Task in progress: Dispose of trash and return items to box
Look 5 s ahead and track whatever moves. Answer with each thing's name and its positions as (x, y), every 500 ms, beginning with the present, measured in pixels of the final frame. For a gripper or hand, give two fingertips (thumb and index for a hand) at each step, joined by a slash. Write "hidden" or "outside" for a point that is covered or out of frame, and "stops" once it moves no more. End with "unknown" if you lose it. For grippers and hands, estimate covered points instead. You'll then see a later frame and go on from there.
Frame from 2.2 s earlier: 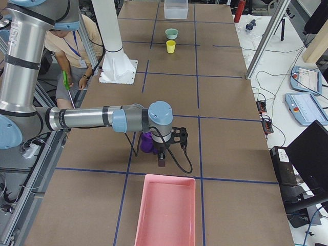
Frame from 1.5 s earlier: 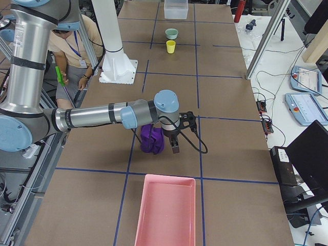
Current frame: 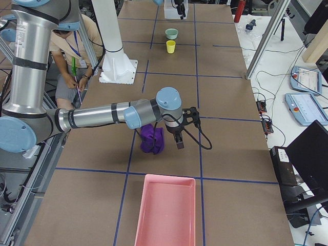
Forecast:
yellow cup: (171, 47) (170, 47) (170, 47) (170, 47) (175, 36) (180, 25) (181, 14) (180, 4) (178, 2) (175, 5) (172, 7)
hand on the left: (76, 84)/(75, 88) (77, 85)/(76, 90) (78, 87)/(77, 91) (79, 89)/(78, 93) (85, 80)/(84, 85) (90, 72)/(89, 77) (91, 72)/(89, 77) stops
hand on the right: (78, 86)/(79, 91) (78, 86)/(79, 91) (78, 86)/(79, 91) (78, 86)/(79, 91) (81, 79)/(82, 84) (83, 73)/(84, 77) (83, 74)/(85, 78) (83, 76)/(85, 80) stops
robot's left gripper: (185, 17)/(182, 19) (177, 30)/(176, 33) (173, 41)/(174, 44) (170, 45)/(171, 47) (170, 46)/(170, 46) (178, 30)/(178, 30) (184, 6)/(184, 6) outside outside (176, 4)/(176, 4) (171, 7)/(171, 7)

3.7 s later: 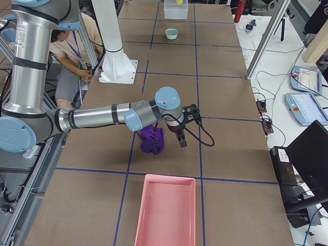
yellow cup: (179, 1) (177, 3) (174, 6) (171, 8) stops
purple cloth: (152, 139) (152, 139) (152, 139) (152, 139) (152, 139) (152, 139) (152, 139) (153, 140) (156, 143) (158, 162) (160, 185)
green-handled reacher stick: (80, 87) (80, 87) (80, 87) (80, 87) (78, 89) (75, 90) (71, 96) (65, 102) (64, 99) stops
hand on the left: (90, 75)/(88, 79) (90, 75)/(88, 79) (90, 75)/(88, 79) (90, 75)/(88, 79) (83, 73)/(81, 79) (76, 72)/(73, 78) outside outside outside outside outside
robot's left gripper: outside (178, 1)/(178, 1) (174, 5)/(174, 5) (171, 7)/(170, 8) (173, 6)/(171, 7) outside/(175, 3) outside/(179, 2) outside/(180, 1) outside/(180, 1) stops
robot's right gripper: (178, 128)/(184, 144) (178, 129)/(184, 144) (178, 129)/(184, 145) (178, 128)/(184, 143) (179, 121)/(185, 136) (174, 114)/(177, 128) (160, 125)/(163, 137) (155, 133)/(158, 140) (159, 138)/(160, 138) (168, 147)/(168, 147) (174, 168)/(174, 169)

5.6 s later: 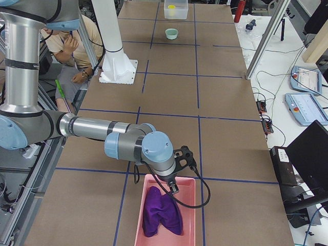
pale green bowl: (172, 34) (172, 34) (172, 34) (172, 34) (171, 33) (170, 27) (173, 19) (176, 10) (179, 2) (180, 3) (179, 7)
hand on the left: (68, 39)/(72, 36) (66, 35)/(71, 31) (66, 32)/(70, 29) (67, 32)/(72, 29) (69, 32)/(73, 29) (69, 32)/(73, 29) (69, 32)/(73, 29) (69, 32)/(73, 29) (69, 32)/(73, 29) (65, 53)/(65, 52) (60, 79)/(56, 81)
hand on the right: (74, 77)/(72, 81) (74, 76)/(73, 79) (75, 75)/(74, 79) (77, 77)/(76, 80) (78, 78)/(77, 82) (78, 78)/(77, 82) (78, 78)/(77, 82) (78, 78)/(77, 82) (78, 78)/(77, 82) (75, 60)/(72, 61) (73, 36)/(66, 36)
robot's left gripper: outside (186, 2)/(182, 6) (179, 17)/(177, 21) (173, 28)/(173, 31) (172, 32)/(172, 32) (171, 26)/(171, 26) (176, 10)/(176, 10) outside outside outside outside/(179, 2)
robot's right gripper: (167, 181)/(172, 192) (174, 138)/(179, 155) (178, 123)/(181, 138) stops

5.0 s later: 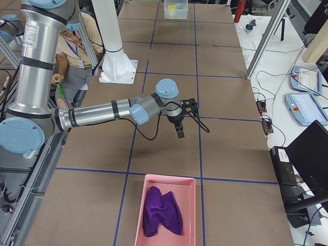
robot's left gripper: outside/(179, 2) outside outside stops
robot's right gripper: (178, 122)/(182, 137) (179, 121)/(182, 136) (175, 124)/(177, 139) (169, 133)/(171, 148) (167, 138)/(169, 154) (165, 144)/(165, 161) (162, 149)/(161, 166) stops

